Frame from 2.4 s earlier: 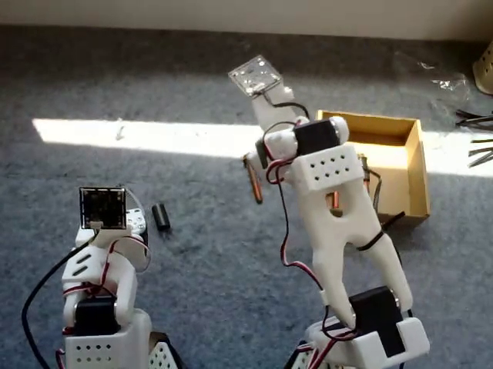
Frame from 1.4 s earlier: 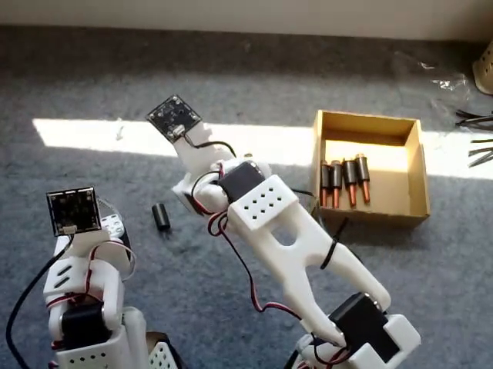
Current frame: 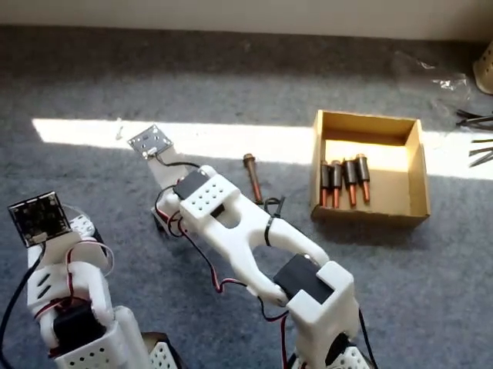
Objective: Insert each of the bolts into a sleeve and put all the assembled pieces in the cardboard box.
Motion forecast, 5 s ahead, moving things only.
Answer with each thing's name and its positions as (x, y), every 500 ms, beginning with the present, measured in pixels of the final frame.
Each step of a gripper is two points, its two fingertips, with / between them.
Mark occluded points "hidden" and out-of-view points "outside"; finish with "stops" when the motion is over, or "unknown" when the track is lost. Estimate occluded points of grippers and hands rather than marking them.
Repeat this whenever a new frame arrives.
black cylindrical sleeve: (161, 217) (161, 217) (161, 217) (161, 217) (161, 217) (161, 217) (176, 230) (206, 232) (226, 231) stops
left gripper: (55, 208)/(62, 205) (48, 213)/(54, 211) (41, 219)/(47, 216) (37, 222)/(43, 219) (38, 221)/(44, 219) (39, 221)/(45, 218) (40, 220)/(47, 218) (44, 219)/(51, 217) stops
right gripper: (158, 211)/(176, 201) (155, 211)/(176, 201) (151, 210)/(176, 200) (150, 212)/(176, 203) (153, 218)/(176, 209) (155, 224)/(176, 216) (167, 232)/(187, 221) (195, 235)/(215, 223) (215, 236)/(234, 223) (215, 235)/(234, 222) (213, 238)/(231, 225)

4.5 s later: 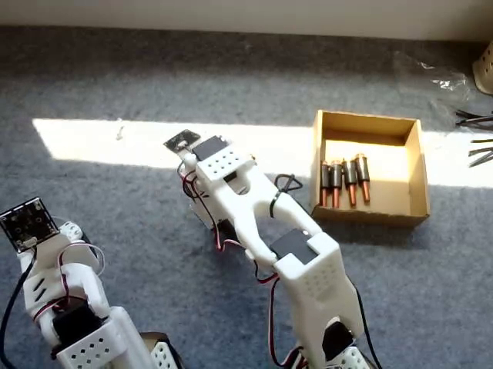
black cylindrical sleeve: (226, 231) (223, 233) (222, 233) (222, 233) (223, 233) (223, 233) (223, 233) (223, 233) (222, 234) (222, 234) (226, 215)
right gripper: (215, 235)/(234, 222) (213, 238)/(231, 225) (211, 236)/(230, 223) (210, 233)/(231, 221) (211, 231)/(232, 219) (210, 236)/(231, 224) (212, 236)/(231, 225) (213, 236)/(230, 226) (214, 235)/(229, 227) (214, 235)/(228, 228) (218, 214)/(233, 208)

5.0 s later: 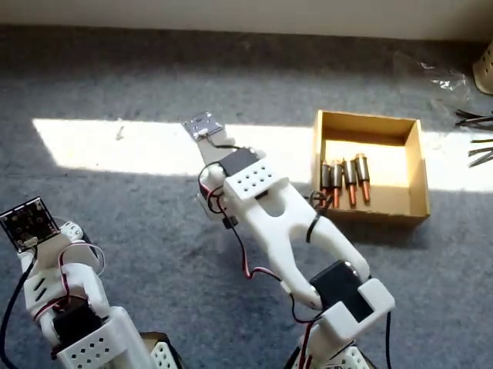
black cylindrical sleeve: (226, 215) hidden hidden (288, 214) (302, 211) (316, 206) (321, 204) (325, 204) stops
left gripper: (48, 218)/(54, 216) (75, 211)/(81, 209) (94, 183)/(100, 183) (111, 155)/(116, 156) (169, 142)/(175, 144) (202, 143)/(209, 144) (219, 153)/(227, 155) (234, 166)/(243, 168) (242, 174)/(256, 174) (240, 174)/(263, 171) (236, 173)/(263, 168)
right gripper: (218, 214)/(233, 208) (251, 187)/(267, 181) (263, 200)/(279, 195) (278, 210)/(295, 206) (293, 206)/(309, 203) (307, 200)/(323, 198) (313, 199)/(329, 198) (317, 199)/(333, 198) stops

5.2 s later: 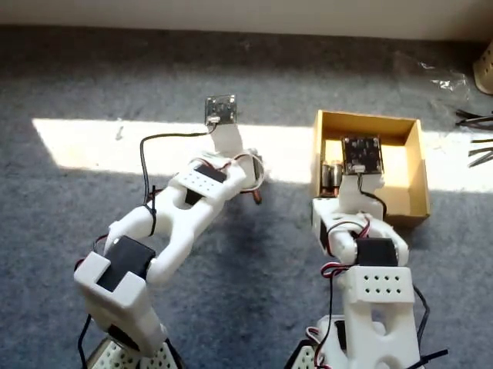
copper-coloured hex bolt: (253, 178) (253, 178) (253, 178) (252, 178) (251, 178) (248, 176) (236, 190) (221, 208) (221, 208) (222, 208) (222, 196)
left gripper: (234, 173)/(260, 166) (234, 173)/(260, 166) (236, 176)/(260, 169) (238, 174)/(259, 169) (241, 171)/(257, 168) (241, 167)/(253, 166) (231, 179)/(242, 180) (218, 194)/(230, 197) (218, 194)/(230, 197) (220, 194)/(232, 198) (222, 182)/(233, 187)

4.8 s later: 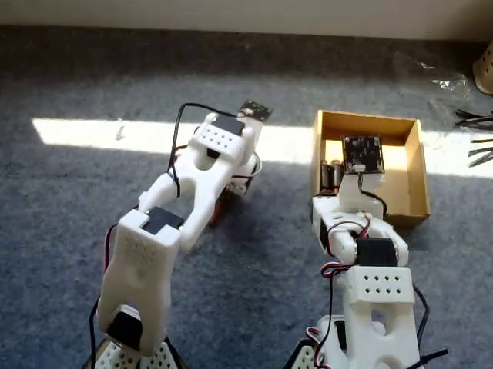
black cylindrical sleeve: (327, 204) (306, 209) (273, 207) (252, 205) (235, 205) (236, 214) (233, 211) (230, 208) stops
copper-coloured hex bolt: (221, 204) (223, 184) (213, 178) (196, 164) (186, 153) (197, 155) (201, 161) (205, 168) (210, 171) (210, 174) (212, 181)
left gripper: (221, 191)/(232, 195) (223, 170)/(234, 175) (213, 162)/(225, 168) (192, 152)/(206, 156) (178, 145)/(193, 147) (188, 145)/(206, 148) (192, 151)/(211, 153) (196, 158)/(216, 158) (201, 160)/(220, 159) (200, 163)/(220, 162) (203, 171)/(222, 171)
right gripper: (319, 198)/(336, 198) (297, 204)/(313, 201) (263, 204)/(280, 198) (242, 202)/(259, 195) (225, 203)/(241, 194) (226, 212)/(242, 202) (223, 209)/(240, 200) (221, 207)/(237, 198) (217, 206)/(232, 196) stops

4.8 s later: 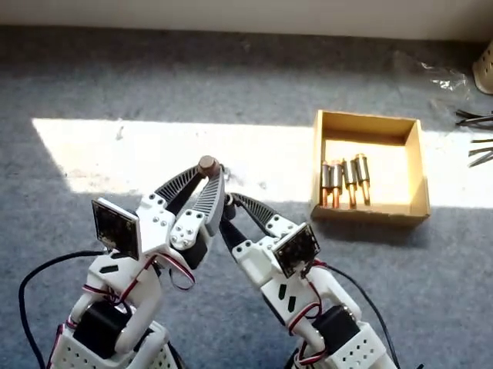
black cylindrical sleeve: (228, 207) (225, 207) (222, 208) (221, 208) (220, 209) (221, 211) (245, 203) (285, 201) (323, 186) (343, 165) hidden
copper-coloured hex bolt: (210, 177) (216, 188) (220, 198) (219, 202) (219, 205) (220, 212) (245, 201) (285, 198) (322, 184) (343, 165) hidden
left gripper: (200, 167)/(220, 166) (206, 178)/(226, 179) (211, 187)/(232, 190) (212, 183)/(241, 192) (213, 180)/(250, 194) (208, 171)/(247, 184) (186, 159)/(191, 160) (177, 165)/(182, 166) (165, 167)/(171, 169) (156, 168)/(161, 168) (156, 170)/(162, 171)
right gripper: (220, 205)/(235, 195) (217, 207)/(232, 196) (214, 208)/(229, 197) (213, 208)/(228, 197) (212, 209)/(227, 198) (213, 211)/(229, 199) (235, 198)/(253, 188) (275, 194)/(294, 188) (313, 180)/(332, 176) (351, 154)/(369, 153) (377, 142)/(394, 142)

